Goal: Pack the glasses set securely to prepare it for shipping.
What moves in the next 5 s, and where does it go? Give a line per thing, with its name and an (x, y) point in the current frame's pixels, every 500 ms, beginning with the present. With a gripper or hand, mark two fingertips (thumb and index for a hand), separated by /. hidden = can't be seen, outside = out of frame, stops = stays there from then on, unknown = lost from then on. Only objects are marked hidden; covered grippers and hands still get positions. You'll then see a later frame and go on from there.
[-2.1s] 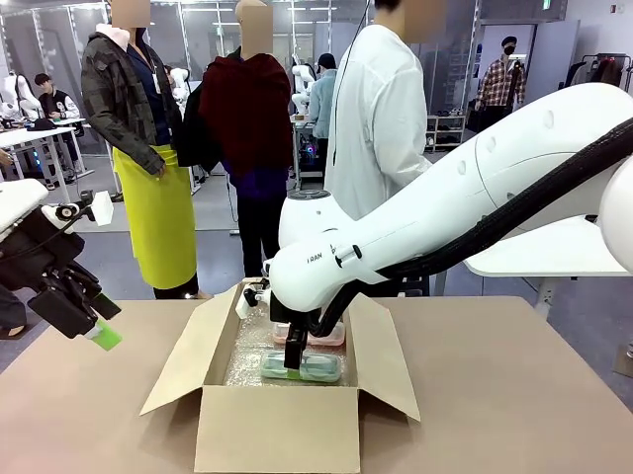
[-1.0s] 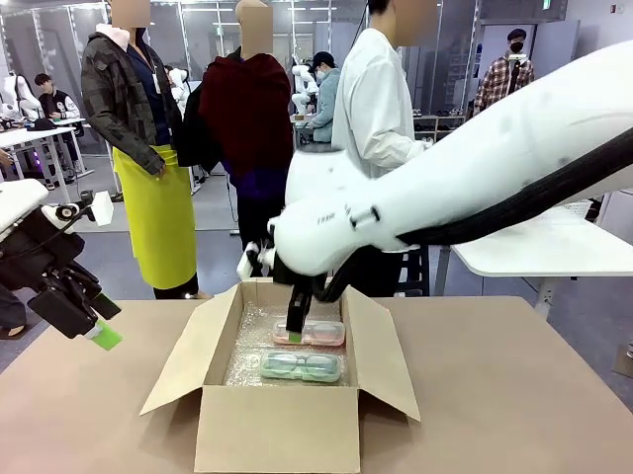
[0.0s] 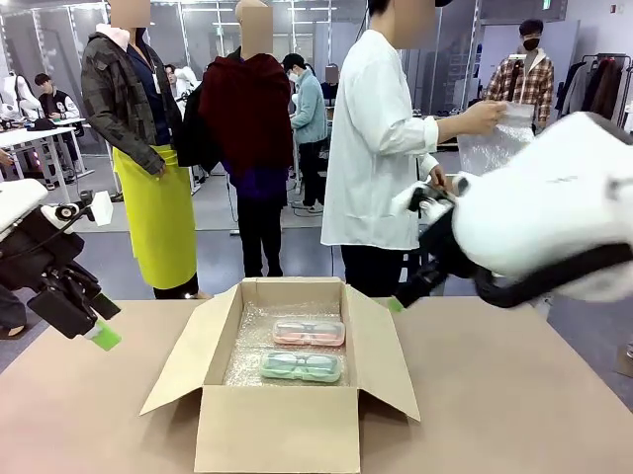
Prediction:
clear bubble wrap sheet: (497, 144) (481, 127) (474, 157) (477, 180) (476, 183) (476, 192) stops
hand on the left: (500, 103)/(506, 108) (499, 94)/(506, 98) (501, 137)/(505, 145) (508, 176)/(508, 187) (503, 177)/(508, 184) (476, 181)/(484, 194) (470, 191)/(475, 201) (467, 190)/(471, 202) (468, 190)/(471, 202) (467, 189)/(468, 201) (461, 203)/(457, 214)
hand on the right: (437, 184)/(446, 187) (449, 174)/(460, 173) outside outside outside outside outside outside outside outside outside
robot's left gripper: (115, 344)/(117, 315) (115, 344)/(118, 316) (115, 344)/(118, 316) (111, 312)/(105, 292) (87, 293)/(74, 302) (133, 314)/(124, 335) (132, 312)/(122, 334) (164, 334)/(154, 359) (175, 339)/(164, 366) (184, 341)/(177, 367) (179, 337)/(178, 360)
robot's right gripper: (421, 285)/(393, 307) (479, 293)/(454, 308) (498, 298)/(476, 310) stops

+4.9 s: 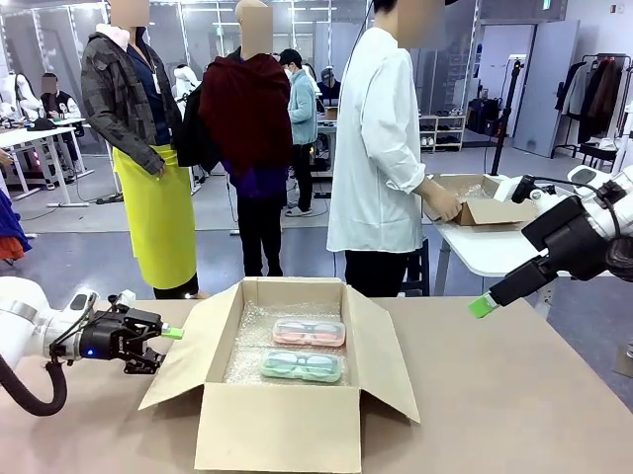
cardboard box with glasses cases: (285, 356) (284, 357) (268, 362) (249, 368) (217, 377) (127, 387) (70, 375) (67, 375) (63, 374) stops
green glasses case: (301, 366) (302, 366) (289, 370) (274, 375) (247, 383) (159, 391) (98, 381) (94, 380) (91, 379) stops
pink glasses case: (309, 333) (309, 333) (299, 336) (285, 339) (261, 345) (179, 353) (120, 344) (117, 344) stops
cardboard box without glasses cases: (480, 200) (478, 200) (477, 199) (476, 197) (474, 196) (471, 190) (460, 179) (419, 187) (377, 194) (368, 228) (353, 273)
clear bubble wrap sheet: (476, 197) (475, 196) (474, 194) (473, 193) (471, 191) (470, 184) (470, 172) hidden hidden (373, 244) (350, 262)
hand on the left: (460, 202)/(457, 213) (463, 206)/(459, 217) (462, 208)/(458, 220) (460, 210)/(456, 222) (458, 212)/(453, 223) (453, 209)/(448, 220) (432, 196)/(427, 207) (377, 191)/(369, 207) (322, 186)/(311, 208) (293, 207)/(285, 227) (292, 217)/(284, 234)
hand on the right: outside outside outside outside outside outside (426, 170)/(432, 174) (425, 170)/(433, 176) (424, 170)/(435, 178) (411, 197)/(423, 203) (384, 226)/(395, 230)
robot's left gripper: (184, 346)/(183, 356) (177, 345)/(177, 347) (179, 345)/(179, 346) (174, 346)/(174, 347) (109, 361)/(109, 363) outside outside outside outside outside outside

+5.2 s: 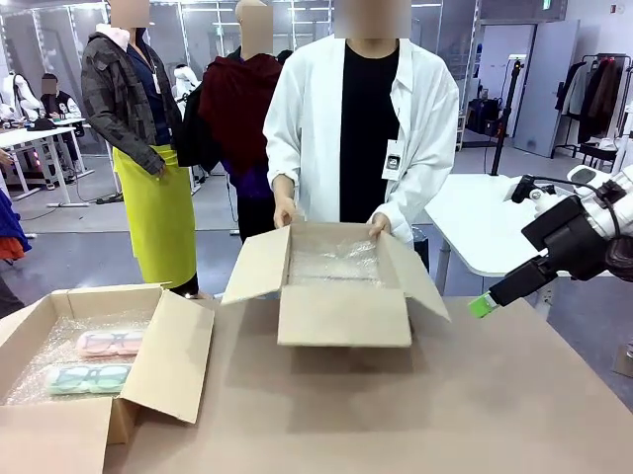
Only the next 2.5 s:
cardboard box without glasses cases: (339, 289) (315, 337) (305, 355) stops
clear bubble wrap sheet: (335, 274) (312, 323) (306, 340) stops
hand on the left: (294, 214)/(285, 230) (271, 254)/(260, 268) (262, 270)/(250, 283) (258, 274)/(244, 286) (287, 272)/(275, 285) (337, 270)/(330, 284)
hand on the right: (371, 233)/(383, 237) (355, 266)/(370, 271) (361, 281)/(369, 284) (360, 282)/(366, 286) (368, 270)/(373, 277) (384, 254)/(386, 262)
robot's left gripper: outside outside (66, 268)/(37, 264) (73, 274)/(45, 268) stops

